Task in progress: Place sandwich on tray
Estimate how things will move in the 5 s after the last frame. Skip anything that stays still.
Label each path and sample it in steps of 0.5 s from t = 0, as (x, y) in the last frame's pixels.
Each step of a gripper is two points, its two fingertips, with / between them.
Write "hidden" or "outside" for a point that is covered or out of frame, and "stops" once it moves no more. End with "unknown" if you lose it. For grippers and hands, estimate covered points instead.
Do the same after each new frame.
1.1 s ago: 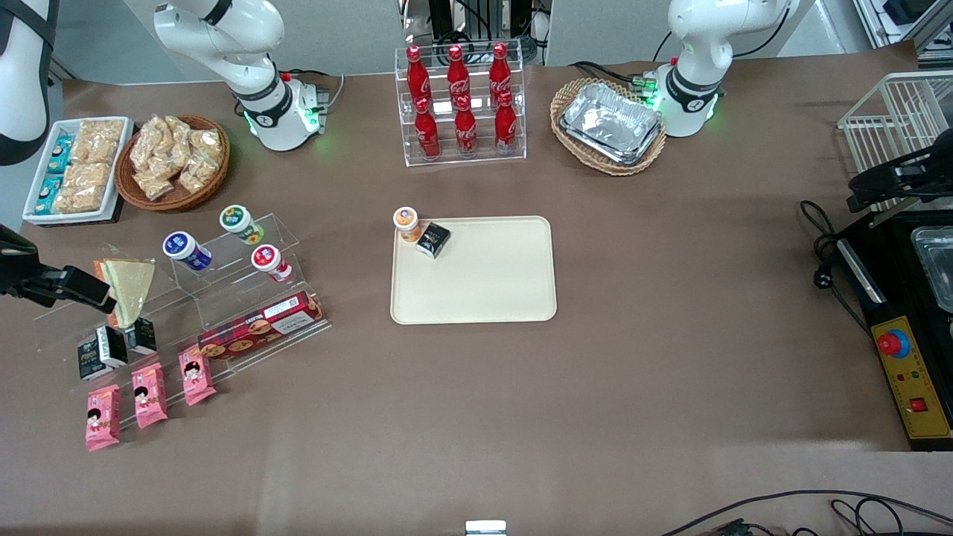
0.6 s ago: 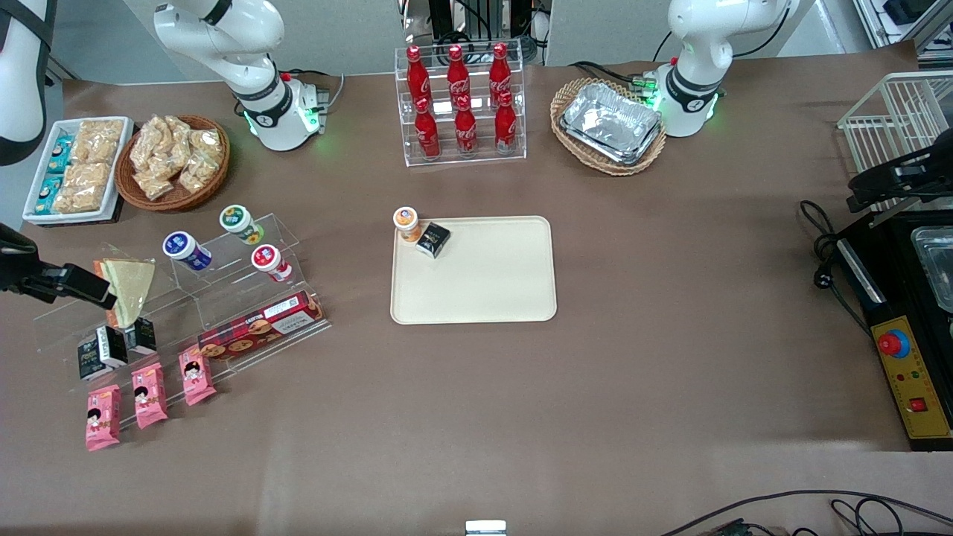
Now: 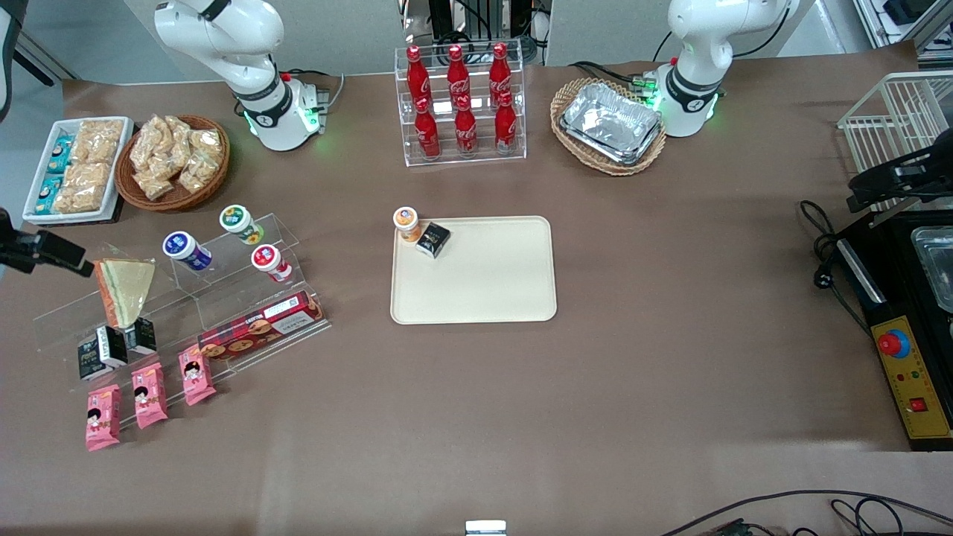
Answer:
wrapped triangular sandwich: (125, 289) (125, 289) (125, 289) (125, 289) (125, 289) (125, 289) (103, 283) (77, 276) (108, 271) (218, 267) (329, 269)
gripper: (39, 267)/(92, 271) (34, 243)/(84, 245) (53, 249)/(98, 249) (72, 255)/(114, 258) (92, 269)/(132, 273) (110, 275)/(138, 277) (118, 281)/(135, 282) (69, 263)/(80, 264) (99, 258)/(111, 260) (211, 251)/(221, 256) (331, 257)/(338, 265)

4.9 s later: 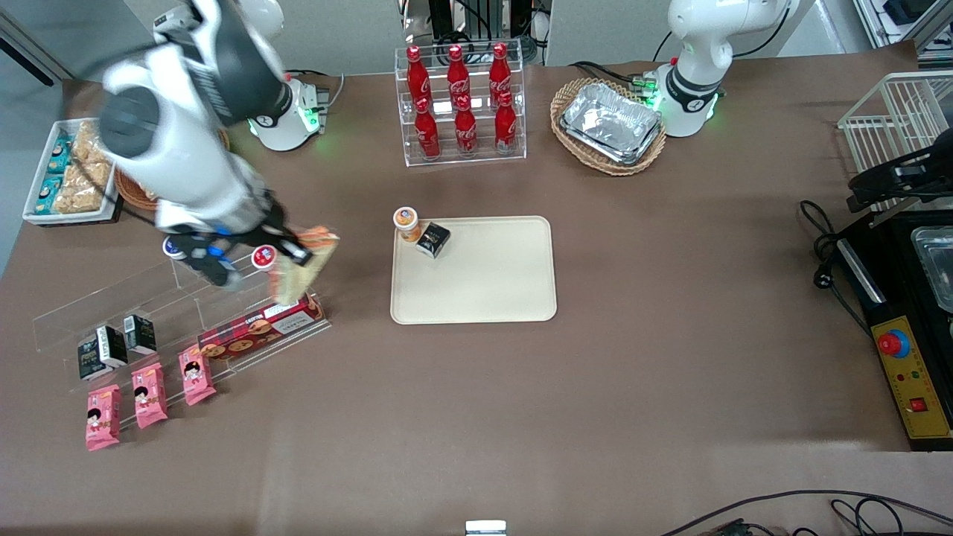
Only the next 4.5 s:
wrapped triangular sandwich: (302, 264) (382, 279) (429, 288) (465, 286) stops
gripper: (299, 252)/(307, 259) (391, 273)/(396, 283) (433, 287)/(434, 297) (474, 278)/(475, 287) (478, 278)/(478, 287) (471, 274)/(474, 302) (472, 271)/(476, 308) (464, 246)/(475, 285) (397, 233)/(434, 261) (206, 275)/(260, 279)

